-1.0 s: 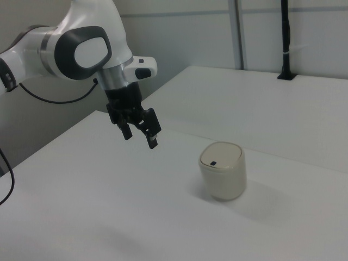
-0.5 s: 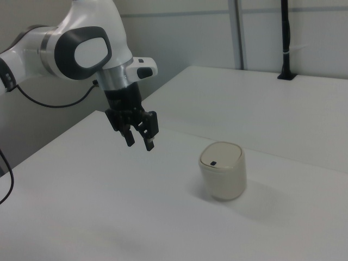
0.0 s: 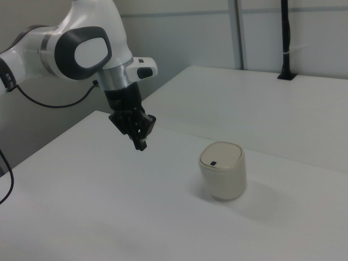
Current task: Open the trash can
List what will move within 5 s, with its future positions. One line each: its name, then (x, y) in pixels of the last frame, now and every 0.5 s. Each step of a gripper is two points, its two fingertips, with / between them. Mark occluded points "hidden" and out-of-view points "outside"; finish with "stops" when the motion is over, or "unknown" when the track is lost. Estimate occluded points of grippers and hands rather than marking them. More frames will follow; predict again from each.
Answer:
cream trash can lid: (221, 155) (221, 155) (221, 155) (221, 155) (221, 155) (221, 155) (221, 155) (223, 144) (225, 134) stops
gripper: (145, 149)/(140, 148) (148, 147)/(148, 147) (175, 146)/(175, 146) (196, 153)/(196, 153) (208, 150)/(208, 149) (212, 155)/(212, 155) (215, 162)/(215, 162) (218, 146)/(217, 146) (193, 132)/(193, 132) (155, 142)/(155, 142) (158, 144)/(150, 141)

